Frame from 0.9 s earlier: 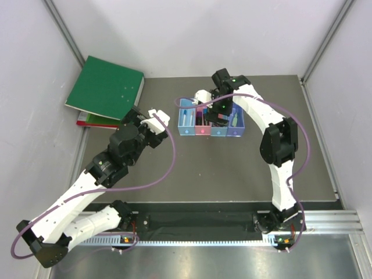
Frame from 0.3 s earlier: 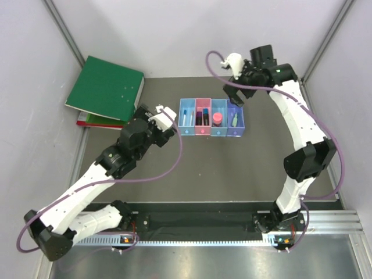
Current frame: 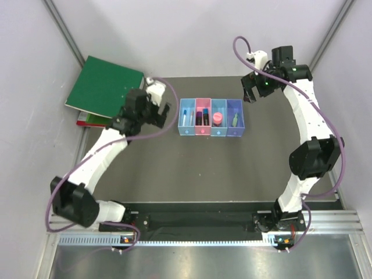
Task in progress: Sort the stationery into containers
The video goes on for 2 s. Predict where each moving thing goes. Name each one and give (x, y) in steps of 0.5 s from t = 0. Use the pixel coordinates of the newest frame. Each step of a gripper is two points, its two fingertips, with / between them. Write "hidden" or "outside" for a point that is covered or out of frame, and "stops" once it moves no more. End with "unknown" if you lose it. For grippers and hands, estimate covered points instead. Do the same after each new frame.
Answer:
robot's left gripper: (146, 107)/(164, 116) (133, 98)/(151, 104) (122, 104)/(142, 110) (121, 106)/(140, 112) (120, 106)/(140, 112)
robot's right gripper: (244, 100)/(261, 90) (267, 98)/(287, 91) (277, 101)/(299, 92) stops

